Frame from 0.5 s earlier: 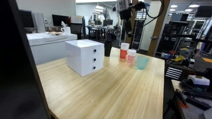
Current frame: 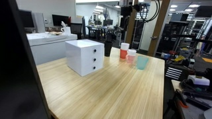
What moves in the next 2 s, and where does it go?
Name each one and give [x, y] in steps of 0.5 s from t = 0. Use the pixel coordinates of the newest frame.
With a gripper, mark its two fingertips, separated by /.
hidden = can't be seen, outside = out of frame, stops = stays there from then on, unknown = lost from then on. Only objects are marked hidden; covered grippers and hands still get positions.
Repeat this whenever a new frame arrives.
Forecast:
gripper: [125, 31]/[122, 33] [129, 35]/[124, 37] [128, 37]/[124, 39] [129, 38]/[126, 40] [129, 38]/[126, 40]

